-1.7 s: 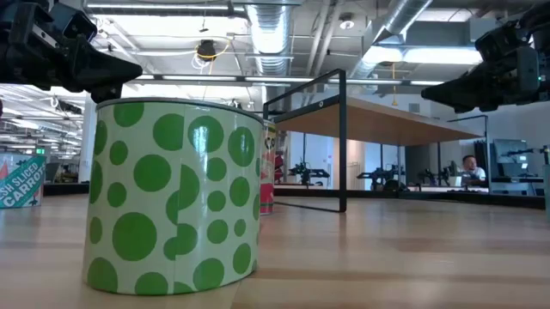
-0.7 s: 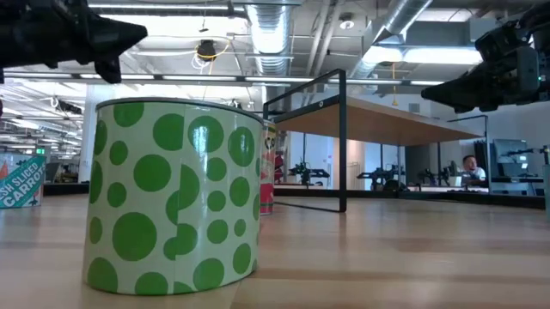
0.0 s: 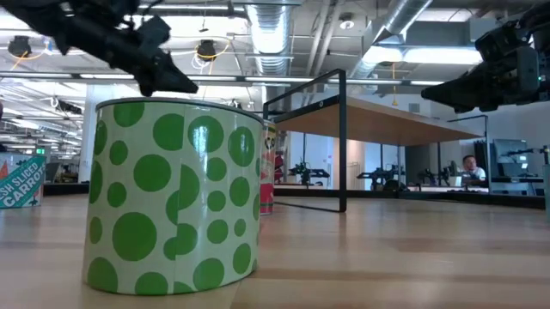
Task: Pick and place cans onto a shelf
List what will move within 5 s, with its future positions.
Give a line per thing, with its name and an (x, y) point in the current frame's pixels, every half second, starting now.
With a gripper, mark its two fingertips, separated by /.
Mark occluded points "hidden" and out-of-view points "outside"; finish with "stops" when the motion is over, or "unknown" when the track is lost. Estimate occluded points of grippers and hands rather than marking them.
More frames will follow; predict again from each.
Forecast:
orange and green can: hidden hidden hidden hidden hidden hidden (251, 122) (277, 93) (299, 87) (304, 97) (305, 97)
robot's left gripper: (199, 89)/(199, 89) (218, 100)/(218, 100) (238, 134)/(238, 134) (230, 160)/(231, 161) (230, 165)/(230, 168) (227, 176)/(227, 177) (238, 134)/(238, 134) (280, 67)/(280, 67) (301, 68)/(301, 68) (303, 82)/(303, 82) (305, 80)/(305, 80)

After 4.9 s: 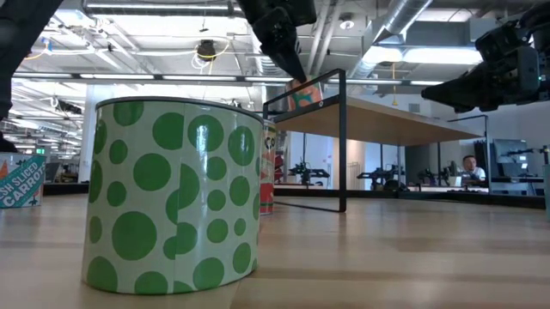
robot's left gripper: (304, 80)/(304, 80) (305, 80)/(305, 80) (305, 80)/(305, 80) (309, 86)/(309, 86) (313, 90)/(313, 89) (314, 78)/(313, 77) (313, 34)/(313, 33) (279, 40)/(279, 40) (251, 48)/(251, 48) (238, 59)/(238, 59) (238, 60)/(238, 60)
robot's right gripper: (425, 93)/(422, 95) (425, 93)/(422, 95) (425, 93)/(422, 95) (425, 93)/(422, 95) (425, 93)/(422, 95) (425, 93)/(422, 95) (425, 93)/(422, 95) (425, 93)/(422, 95) (424, 89)/(421, 91) (439, 18)/(436, 22) (448, 46)/(447, 46)

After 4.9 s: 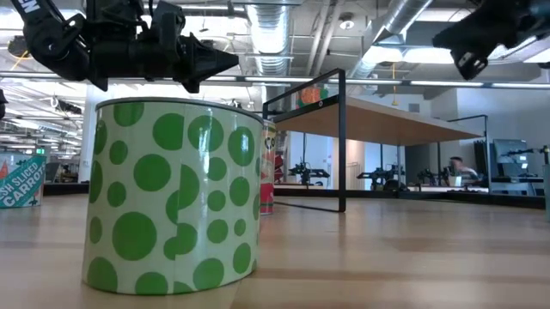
pale yellow and silver can: hidden hidden hidden hidden hidden (546, 82) (372, 28) (360, 73) (349, 92) (346, 96) (344, 96)
robot's left gripper: (238, 60)/(238, 60) (238, 62)/(238, 62) (238, 64)/(238, 64) (238, 69)/(238, 69) (238, 68)/(238, 68) (238, 68)/(238, 68) (238, 69)/(238, 69) (238, 69)/(238, 69) (238, 74)/(238, 74) stops
robot's right gripper: (437, 42)/(437, 42) outside outside outside outside outside outside (371, 48)/(371, 48) (358, 74)/(358, 74) (350, 79)/(350, 79) (346, 60)/(344, 60)

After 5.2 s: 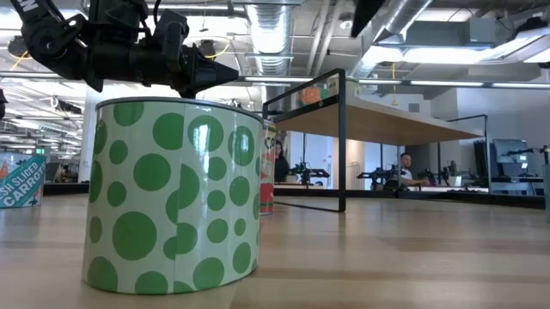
pink and teal can: (548, 193) (548, 193) (548, 193) (548, 193) (548, 193) (544, 194) (412, 54) (395, 92) (385, 114) hidden hidden
robot's right gripper: (359, 37)/(358, 38) (389, 27)/(389, 27) (469, 62)/(465, 69) outside outside outside (419, 35)/(419, 36) (392, 87)/(392, 87) (377, 105)/(377, 105) (371, 103)/(372, 104) (383, 69)/(383, 71)

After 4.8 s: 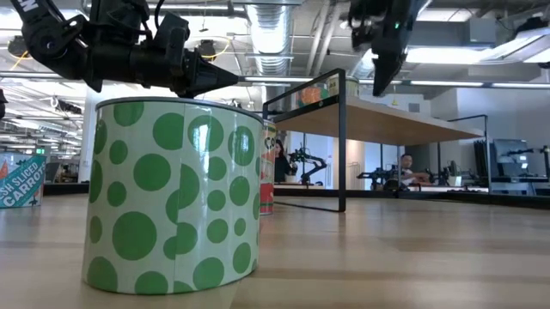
red and yellow corn can: (251, 167) (251, 167) (251, 167) (251, 167) (255, 166) (299, 153) (424, 142) (431, 166) (436, 166) stops
robot's left gripper: (238, 79)/(238, 79) (238, 72)/(238, 72) (251, 67)/(251, 67) (256, 84)/(248, 80) (260, 128)/(257, 131) (298, 58)/(298, 58) (455, 67)/(455, 67) (454, 108)/(455, 108) (452, 25)/(471, 15) (408, 47)/(409, 46) (306, 20)/(306, 20)
robot's right gripper: (375, 92)/(376, 93) (378, 70)/(378, 70) (369, 46)/(369, 46) (376, 37)/(375, 37) (385, 19)/(384, 20) (400, 1)/(399, 1) outside outside outside (436, 10)/(434, 10) (441, 58)/(434, 60)

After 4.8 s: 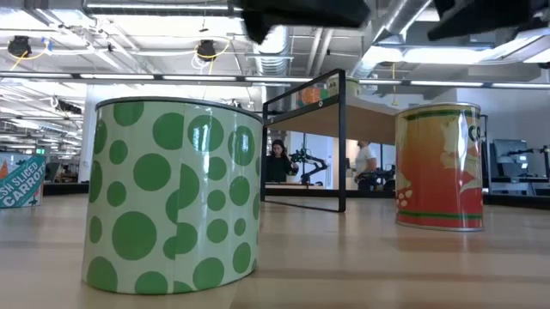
red and yellow corn can: (439, 167) (439, 167) (431, 167) (416, 66) (398, 52) (397, 89) (398, 111) stops
robot's left gripper: (365, 21)/(366, 20) (256, 39)/(256, 39) (249, 51)/(249, 51) (253, 57)/(253, 57) (257, 62)/(257, 62) (259, 62)/(259, 62) (258, 63)/(258, 63) (258, 64)/(258, 64) (258, 66)/(258, 66) (257, 72)/(257, 72) (268, 72)/(268, 72)
robot's right gripper: (433, 39)/(432, 39) (470, 93)/(446, 96) (467, 131)/(452, 127) (432, 21)/(432, 21) (399, 30)/(399, 30) (391, 84)/(391, 84) (390, 96)/(390, 95) (389, 95)/(389, 95) (389, 92)/(393, 91) (378, 49)/(378, 50) (390, 16)/(389, 17)

